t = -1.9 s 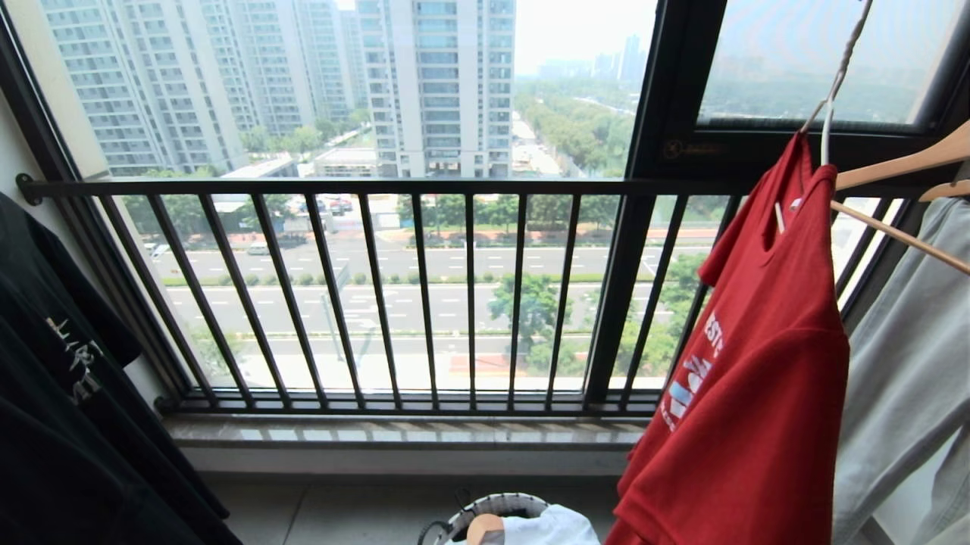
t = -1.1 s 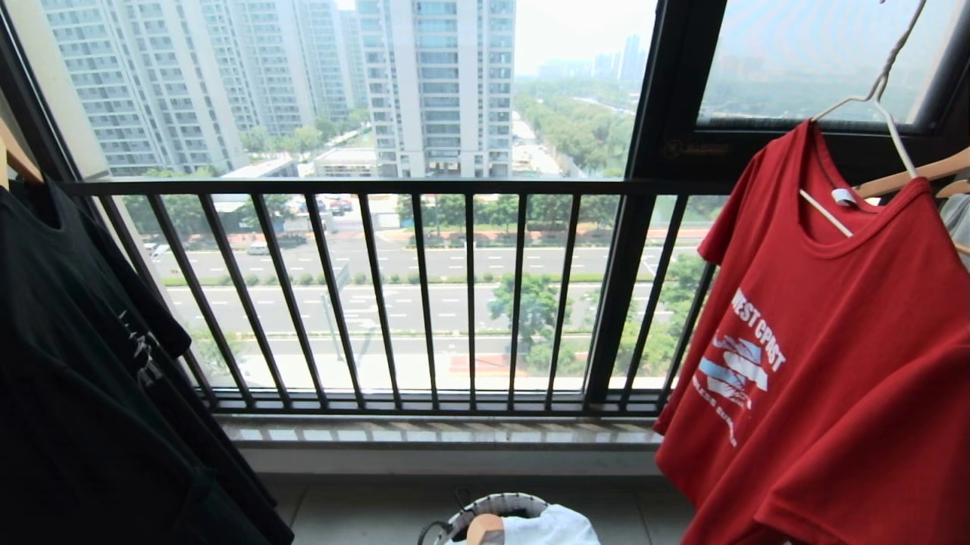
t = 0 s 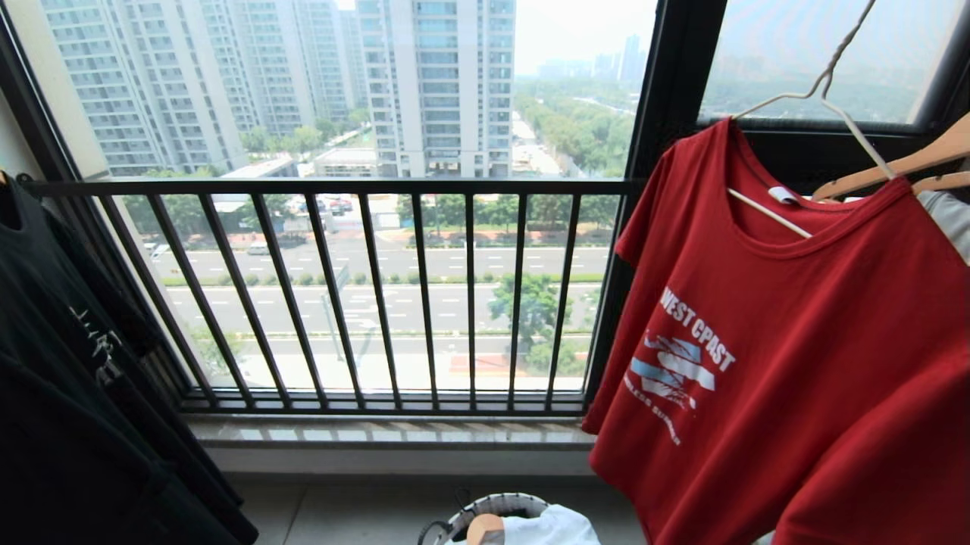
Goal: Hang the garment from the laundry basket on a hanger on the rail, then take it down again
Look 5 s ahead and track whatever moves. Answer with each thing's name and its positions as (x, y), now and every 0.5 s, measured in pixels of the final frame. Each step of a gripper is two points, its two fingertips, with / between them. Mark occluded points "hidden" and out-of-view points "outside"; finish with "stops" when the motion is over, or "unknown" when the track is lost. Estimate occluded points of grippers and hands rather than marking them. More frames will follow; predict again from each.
white wire hanger: (803, 160) (802, 162) (834, 167) (841, 163) (842, 160) (823, 158) (805, 156) (813, 160) (844, 164) (846, 160) (832, 157)
robot's right gripper: outside outside outside outside outside outside outside outside outside (887, 72)/(956, 64) (843, 100)/(928, 89)

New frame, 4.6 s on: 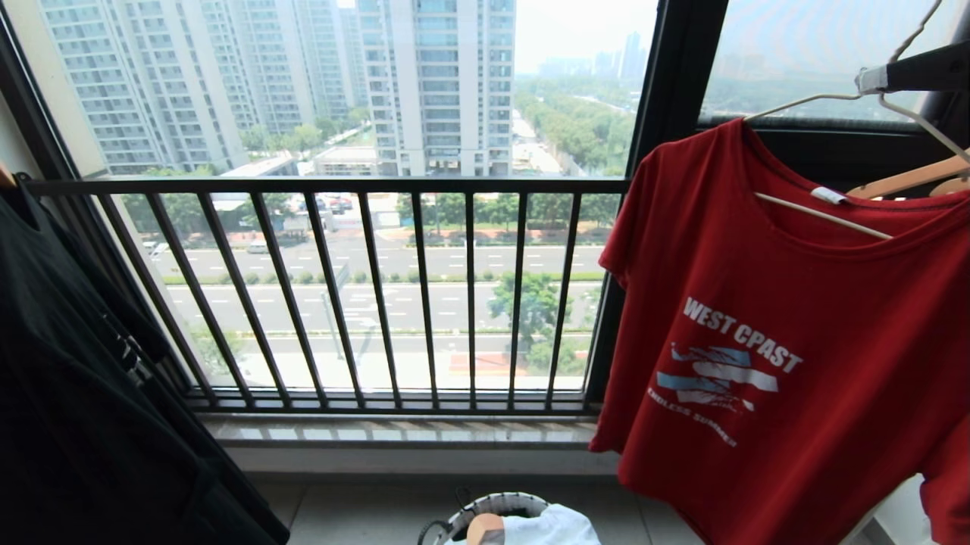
red printed T-shirt: (791, 348) (782, 342) (773, 335) (764, 329) (757, 326) (756, 325) (770, 328) (772, 325) (780, 346) (784, 368) (732, 390)
white wire hanger: (846, 159) (829, 157) (812, 155) (799, 153) (798, 152) (802, 152) (824, 151) (844, 143) (865, 161) (884, 183) (857, 250)
robot's right gripper: (871, 78)/(945, 69) (841, 97)/(925, 87) (804, 129)/(883, 119) (782, 141)/(856, 133) (772, 147)/(839, 138) (803, 147)/(814, 146) (823, 144)/(827, 144) (850, 122)/(854, 122) (884, 120)/(888, 119) (916, 174)/(919, 173) (891, 241)/(890, 240)

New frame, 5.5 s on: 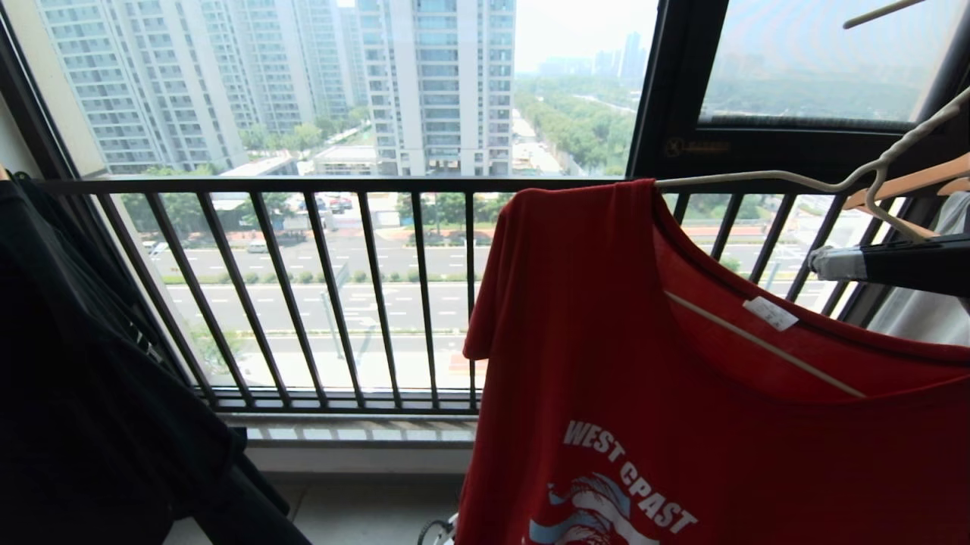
red printed T-shirt: (697, 406) (690, 413) (683, 420) (654, 426) (621, 431) (606, 427) (594, 436) (583, 435) (581, 437) stops
white wire hanger: (811, 269) (772, 278) (733, 287) (678, 297) (621, 307) (599, 309) (585, 318) (571, 316) (565, 317) stops
robot's left gripper: outside outside outside (71, 457)/(74, 459) (347, 371)/(348, 372) (473, 347)/(475, 348) (464, 318)/(499, 329) (449, 306)/(507, 321) (436, 298)/(502, 313) (420, 273)/(488, 288) (424, 273)/(492, 289)
robot's right gripper: (827, 260)/(826, 258) (762, 270)/(761, 269) (724, 289)/(724, 287) (681, 296)/(682, 294) (616, 306)/(617, 305) (588, 309)/(590, 308) (569, 317)/(571, 317) (560, 316)/(562, 316) (549, 321)/(551, 321) stops

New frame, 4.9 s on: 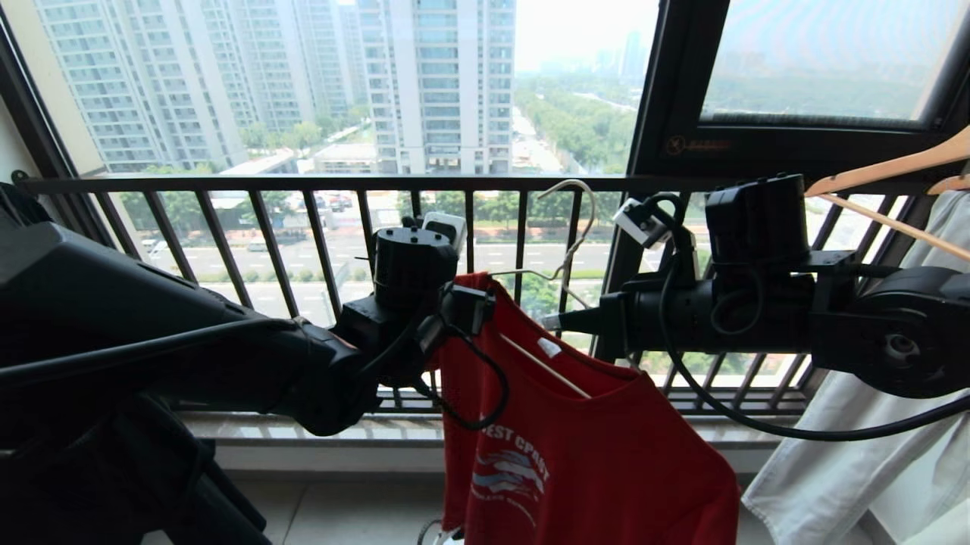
red printed T-shirt: (576, 438) (571, 435) (565, 432) (552, 424) (540, 416) (532, 411) (525, 405) (518, 399) (514, 396) stops
white wire hanger: (564, 316) (559, 316) (554, 314) (548, 311) (543, 307) (542, 305) (541, 303) (539, 301) stops
robot's left gripper: (424, 272)/(492, 288) (432, 277)/(483, 289) (454, 281)/(457, 282) (428, 265)/(431, 266) (404, 269)/(406, 269) (402, 280)/(405, 280) (387, 251)/(389, 251) (370, 241)/(372, 240) (366, 223)/(369, 223) stops

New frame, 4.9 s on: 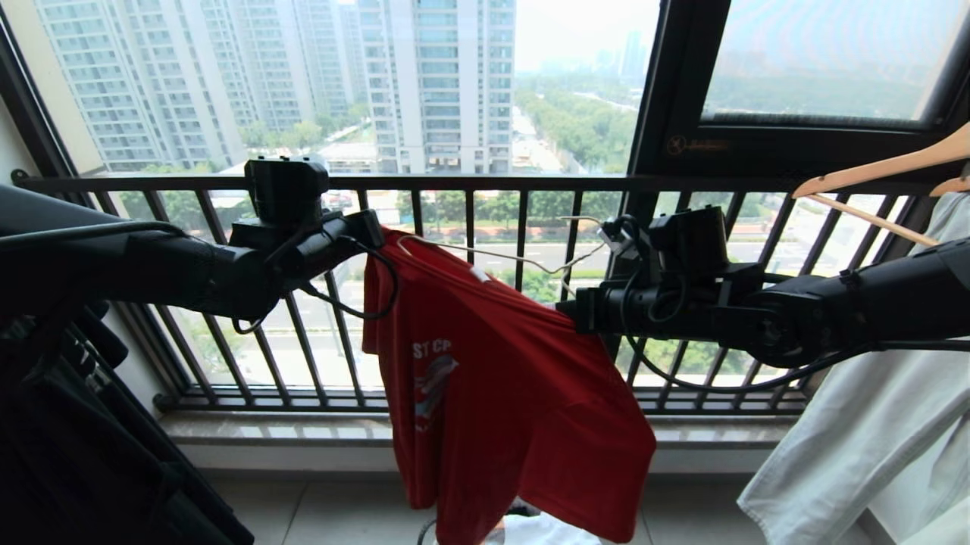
red printed T-shirt: (508, 391) (517, 400) (526, 409) (533, 415) (530, 409) (531, 411) (540, 423) (545, 434) (543, 445) (538, 442) (532, 433)
white wire hanger: (533, 297) (536, 298) (538, 299) (540, 300) (540, 299) (540, 299) (542, 300) (544, 303) (543, 309) (546, 299) (551, 284)
robot's left gripper: (359, 221)/(361, 221) (371, 232)/(373, 232) (393, 263)/(395, 263) (400, 276)/(403, 275) (387, 257)/(389, 256) (389, 272)/(390, 271) (404, 294)/(406, 294) (426, 313)/(428, 313) (438, 323)/(440, 323) (442, 333)/(444, 333) (453, 320)/(455, 320)
robot's right gripper: (555, 311)/(558, 311) (556, 311)/(558, 311) (555, 311)/(558, 311) (555, 309)/(558, 309) (555, 309)/(558, 309) (556, 308)/(558, 308) (555, 308)/(558, 308) (557, 311)/(559, 311) (553, 315)/(555, 315) (552, 314)/(554, 314) (551, 288)/(553, 289)

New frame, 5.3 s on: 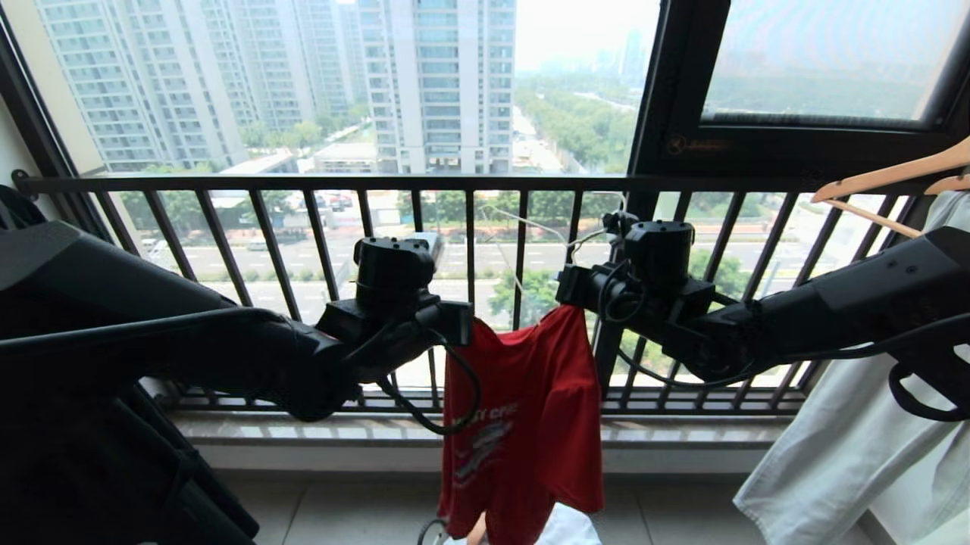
red printed T-shirt: (527, 427) (527, 426) (528, 445) (493, 471) (472, 470) (491, 472) (487, 490) (479, 505) (487, 519) (495, 528) (496, 528)
white wire hanger: (555, 274) (562, 258) (567, 250) (567, 251) (571, 249) (580, 240) (586, 235) (588, 232) (588, 232) (586, 236) (584, 245)
robot's left gripper: (460, 304)/(462, 305) (458, 333)/(460, 333) (465, 371)/(467, 372) (483, 416)/(485, 418) (489, 348)/(492, 349) (494, 371)/(496, 372) (489, 405)/(491, 406) (478, 420)/(479, 421) (469, 429)/(492, 445) (460, 411)/(490, 435) (467, 388)/(469, 390)
robot's right gripper: (554, 274)/(557, 274) (567, 250)/(570, 250) (566, 245)/(569, 245) (568, 240)/(571, 241) (574, 239)/(577, 240) (584, 228)/(587, 229) (592, 221)/(595, 222) (593, 219)/(596, 219) (593, 218)/(596, 219) (592, 221)/(595, 221) (577, 251)/(580, 252)

